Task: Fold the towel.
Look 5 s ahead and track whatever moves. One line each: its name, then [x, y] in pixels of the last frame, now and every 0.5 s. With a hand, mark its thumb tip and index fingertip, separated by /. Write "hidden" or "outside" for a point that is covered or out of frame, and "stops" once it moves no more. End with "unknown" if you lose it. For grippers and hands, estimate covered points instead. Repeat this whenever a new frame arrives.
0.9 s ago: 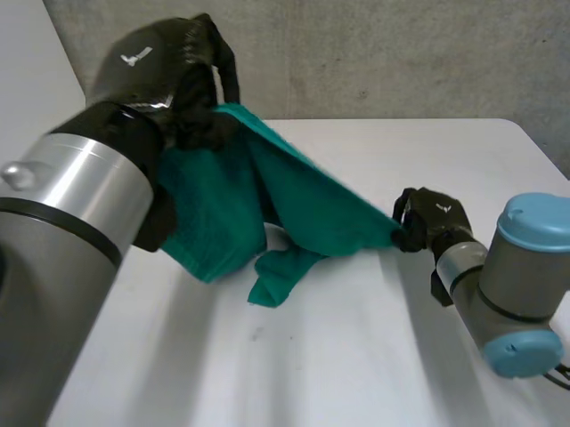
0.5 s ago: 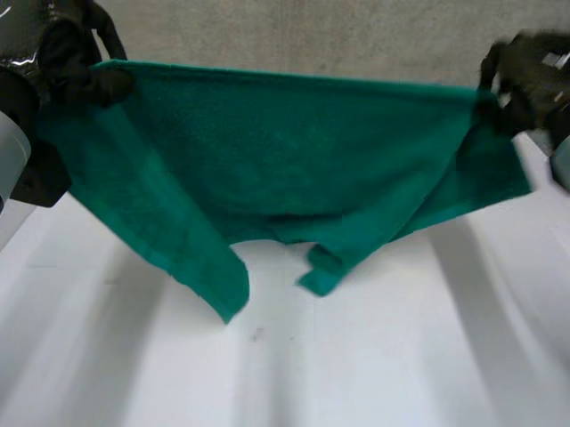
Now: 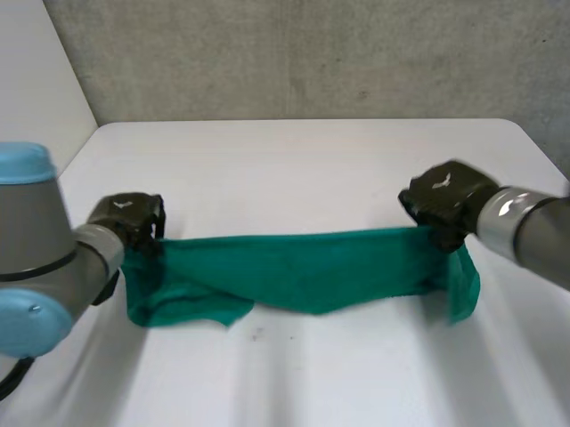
green towel: [298, 271] [276, 49] [284, 151] [292, 213] [293, 211] [298, 215] [312, 205] [322, 260] [311, 227] [306, 220] [317, 245]
left hand: [159, 252]/[159, 238] outside outside [145, 227]/[147, 213] [147, 238]/[148, 222] [150, 285]/[146, 254] [69, 203]/[68, 186] [135, 224]/[142, 210] [132, 226]/[135, 211] [124, 254]/[127, 237] [133, 238]/[141, 219]
right hand: [436, 240]/[420, 226] outside outside [429, 269]/[420, 228] [448, 258]/[446, 244] [484, 240]/[483, 228] outside [512, 224]/[499, 210] [490, 231]/[478, 215] [492, 259]/[478, 241] [496, 243]/[479, 227]

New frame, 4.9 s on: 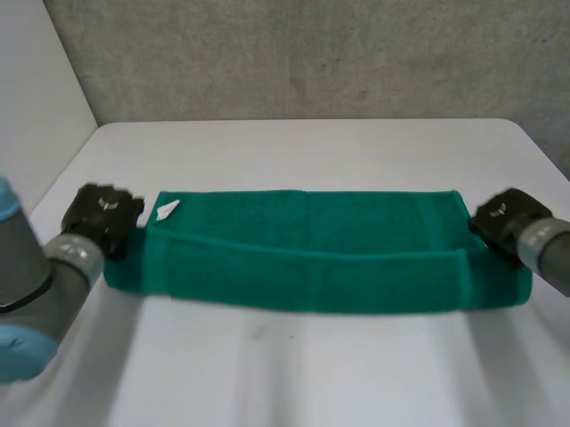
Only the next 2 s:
green towel: [316, 251] [321, 221] [341, 226] [362, 231] [383, 236]
left hand: [123, 251]/[133, 231] [172, 187]/[175, 169] [171, 211]/[176, 174] [170, 235]/[177, 179] [169, 260]/[177, 184]
right hand: [506, 258]/[486, 242] [456, 183]/[449, 169] outside outside outside

